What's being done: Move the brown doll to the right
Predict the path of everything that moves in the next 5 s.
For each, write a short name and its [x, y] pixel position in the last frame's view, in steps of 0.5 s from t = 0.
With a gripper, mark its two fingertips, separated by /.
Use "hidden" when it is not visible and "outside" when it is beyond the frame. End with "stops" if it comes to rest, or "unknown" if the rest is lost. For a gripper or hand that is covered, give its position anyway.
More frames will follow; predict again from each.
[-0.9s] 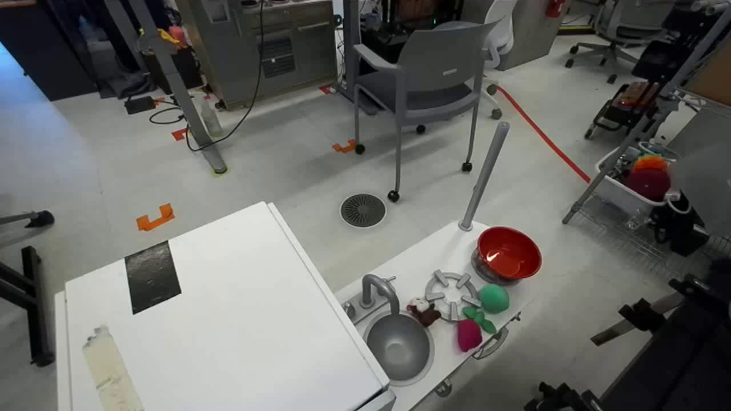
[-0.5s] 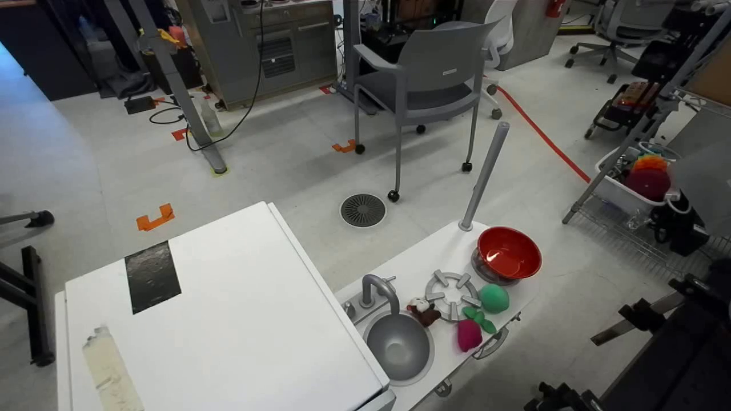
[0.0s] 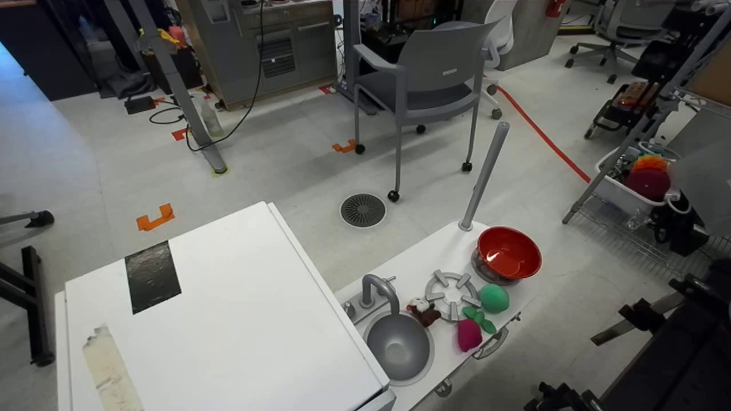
gripper: outside outside [609, 236]/[555, 261] [526, 264]/[480, 279] [470, 292]/[433, 304] [449, 313]/[416, 327] [445, 312]/[423, 323] [433, 316]/[429, 318] [428, 310]/[426, 311] [434, 300]/[432, 301] [435, 266]/[433, 266]

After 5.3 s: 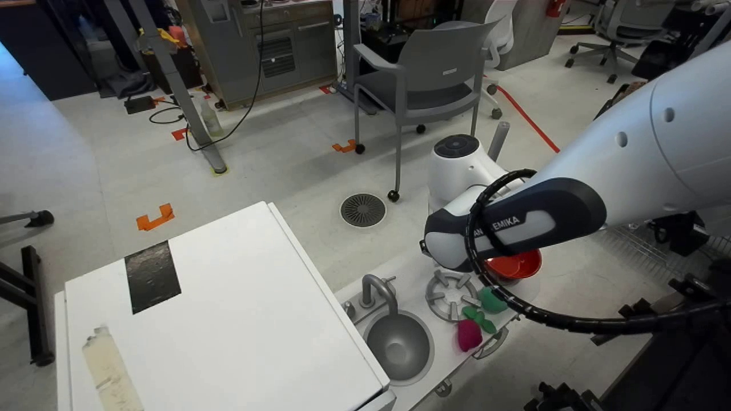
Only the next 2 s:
brown plush doll: hidden hidden [462, 281] [456, 293] [455, 295]
gripper: [447, 260]/[445, 261] [466, 270]/[463, 270] [466, 288]/[463, 289] [469, 295]/[455, 297] [473, 303]/[437, 311]

